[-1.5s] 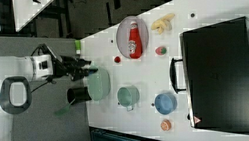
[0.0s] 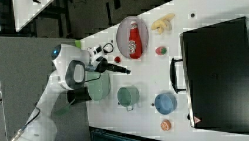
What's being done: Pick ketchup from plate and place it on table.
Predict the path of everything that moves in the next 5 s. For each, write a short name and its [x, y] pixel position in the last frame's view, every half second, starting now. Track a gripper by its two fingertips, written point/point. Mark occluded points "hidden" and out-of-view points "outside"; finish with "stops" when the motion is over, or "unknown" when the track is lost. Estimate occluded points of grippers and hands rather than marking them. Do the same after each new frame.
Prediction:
red ketchup bottle: [135, 42] [135, 42] [135, 42] [134, 42] [133, 40] [133, 39] [126, 42] [118, 48] [109, 53] [126, 64] [140, 73]
black robot gripper: [130, 72]/[128, 73] [133, 60]/[131, 62] [136, 50]/[134, 52] [143, 49]/[140, 51] [142, 48]/[139, 50] [141, 46]/[139, 48] [135, 51]/[132, 53] [127, 59]/[124, 60] [118, 66]/[116, 68] [133, 77]/[130, 78] [144, 82]/[141, 83]

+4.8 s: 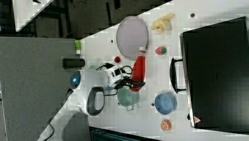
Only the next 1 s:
red ketchup bottle: [139, 72] [143, 74] [148, 77]
black robot gripper: [145, 83]/[142, 84] [143, 79]/[140, 80] [142, 75]/[138, 77]

